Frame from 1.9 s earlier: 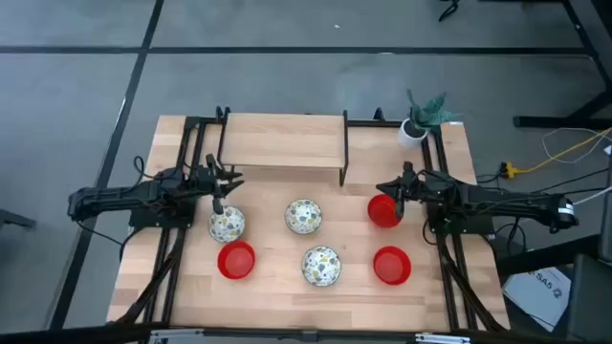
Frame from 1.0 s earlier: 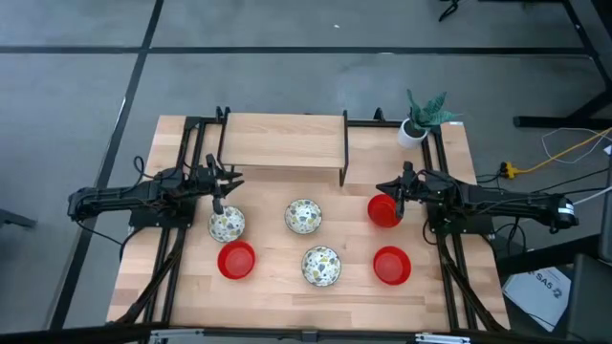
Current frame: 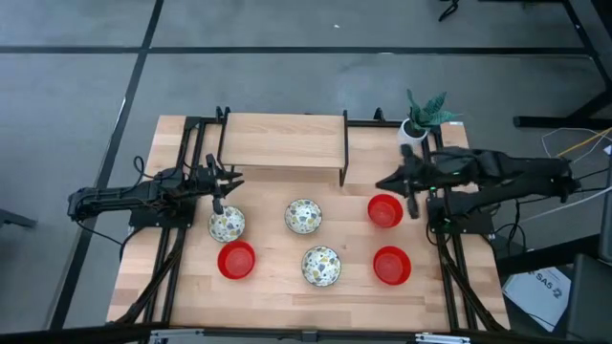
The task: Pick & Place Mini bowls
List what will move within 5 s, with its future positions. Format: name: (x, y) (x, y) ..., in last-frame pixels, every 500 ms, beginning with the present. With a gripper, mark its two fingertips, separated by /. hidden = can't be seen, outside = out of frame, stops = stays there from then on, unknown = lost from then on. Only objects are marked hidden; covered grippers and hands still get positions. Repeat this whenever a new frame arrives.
robot's right gripper: (371, 186)/(371, 185) (332, 200)/(332, 199) (331, 219)/(332, 218) (355, 220)/(356, 219) (368, 201)/(374, 194) (376, 210)/(385, 202) (365, 225)/(374, 217) (364, 227)/(372, 219) (362, 225)/(369, 218) (366, 218)/(367, 218) (364, 221)/(364, 221)

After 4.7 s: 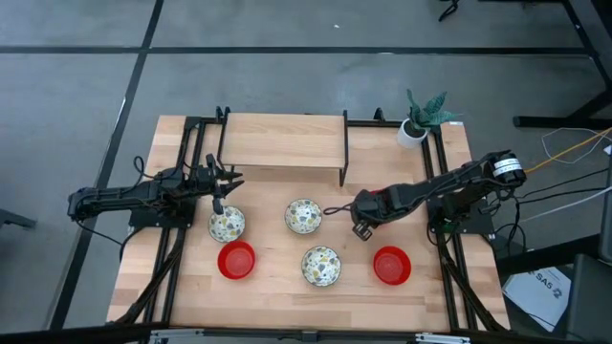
red mini bowl: (380, 207) (379, 206) (378, 204) (366, 197) (351, 188) (347, 173) (351, 154) (339, 142) (332, 123) (335, 108) (338, 97)
robot's right gripper: (364, 220)/(365, 220) (365, 219)/(365, 219) (366, 212)/(366, 212) (360, 205)/(360, 205) (350, 195)/(350, 195) (348, 180)/(348, 180) (361, 169)/(361, 169) (343, 163)/(343, 162) (333, 145)/(333, 145) (335, 125)/(335, 124) (335, 117)/(335, 116)

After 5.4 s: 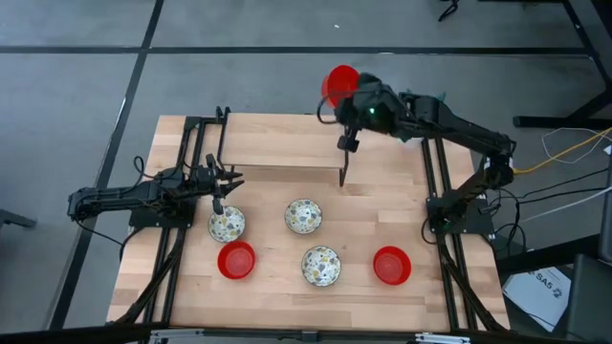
red mini bowl: (343, 88) (335, 99) (324, 118) (321, 128) stops
robot's right gripper: (337, 106)/(337, 106) (330, 111)/(330, 110) (318, 135)/(318, 135) (318, 143)/(318, 142) (319, 142)/(319, 142) (319, 143)/(319, 143) (319, 144)/(319, 143) (319, 144)/(319, 144) (319, 145)/(319, 143) (318, 148)/(318, 144) (314, 140)/(314, 135)

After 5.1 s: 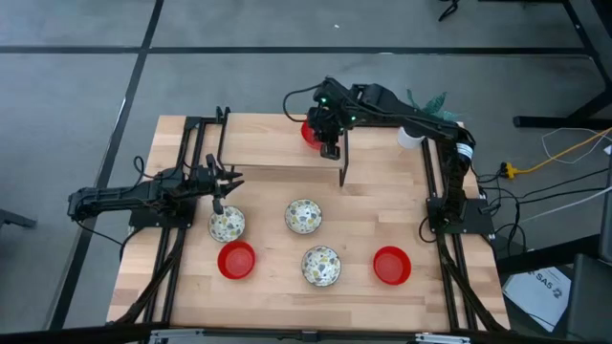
robot's right gripper: (314, 138)/(314, 134) (315, 140)/(315, 136) (325, 168)/(324, 163) (333, 199)/(332, 195) (341, 233)/(342, 229) (358, 269)/(359, 265) (378, 297)/(379, 292) (382, 306)/(387, 296) (383, 320)/(387, 303) (384, 325)/(386, 311) (385, 326)/(388, 312)

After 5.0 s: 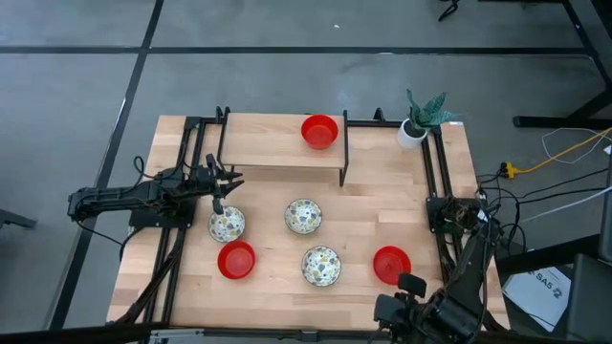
red mini bowl: (392, 265) (392, 265) (392, 265) (392, 265) (392, 265) (392, 265) (394, 270) (391, 276) (383, 279) (380, 278) (376, 275)
robot's right gripper: (385, 326)/(388, 312) (391, 310)/(394, 299) (388, 302)/(391, 292) (378, 294)/(382, 284) (379, 290)/(383, 281) (381, 289)/(384, 282) (384, 292)/(384, 291) (382, 297)/(382, 297) (376, 301)/(376, 301) (373, 301)/(373, 301) (370, 298)/(370, 298)

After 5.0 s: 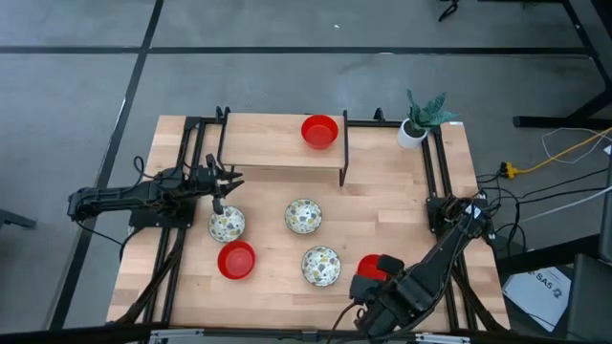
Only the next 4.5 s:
red mini bowl: (376, 275) (352, 266) (330, 256) (313, 242) (302, 222) (296, 202) (290, 182) (285, 154) (291, 125) (297, 111)
robot's right gripper: (370, 298)/(370, 298) (354, 288)/(354, 288) (334, 276)/(334, 275) (320, 262)/(320, 261) (310, 239)/(310, 239) (305, 220)/(305, 219) (298, 205)/(297, 205) (287, 174)/(287, 173) (291, 143)/(291, 142) (302, 123)/(302, 123)

